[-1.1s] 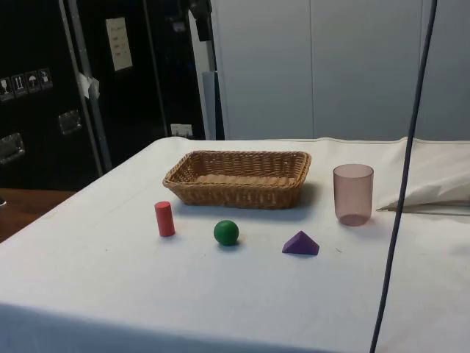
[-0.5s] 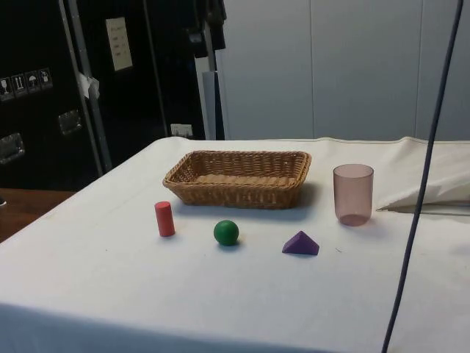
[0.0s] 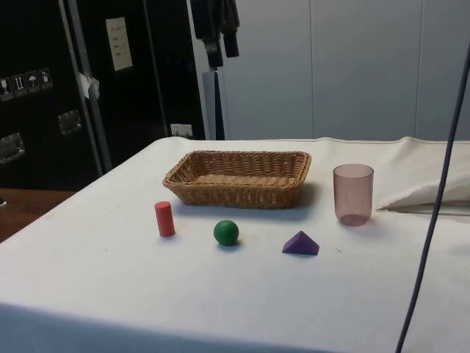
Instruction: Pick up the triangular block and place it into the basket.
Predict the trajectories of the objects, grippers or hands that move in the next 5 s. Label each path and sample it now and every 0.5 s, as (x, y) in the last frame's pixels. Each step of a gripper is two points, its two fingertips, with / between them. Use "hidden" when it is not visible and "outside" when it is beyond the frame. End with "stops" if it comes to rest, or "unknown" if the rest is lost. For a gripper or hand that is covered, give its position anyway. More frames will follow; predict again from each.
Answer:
purple triangular block: (301, 245) (301, 245) (301, 245) (301, 245) (301, 245) (301, 245) (301, 245) (301, 245) (301, 245) (294, 235) (285, 224)
black robot gripper: (216, 66)/(232, 56) (235, 81)/(249, 69) (253, 109)/(267, 94) (270, 140)/(284, 121) (283, 172)/(298, 150) (291, 202)/(306, 177) (294, 225)/(309, 199) (293, 244)/(309, 218) (295, 254)/(309, 230) (291, 243)/(300, 227) (284, 229)/(291, 220)

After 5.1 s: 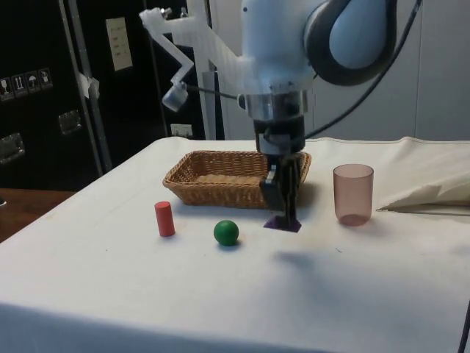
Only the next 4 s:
purple triangular block: (283, 221) (261, 196) (239, 170) (234, 159) (235, 153) (236, 154) (238, 160) (240, 169) (239, 179)
black robot gripper: (283, 226)/(289, 219) (259, 201)/(267, 195) (236, 174)/(244, 168) (231, 163)/(238, 158) (232, 157)/(239, 152) (233, 158)/(240, 153) (236, 163)/(243, 158) (238, 173)/(244, 167) (235, 175)/(246, 163)

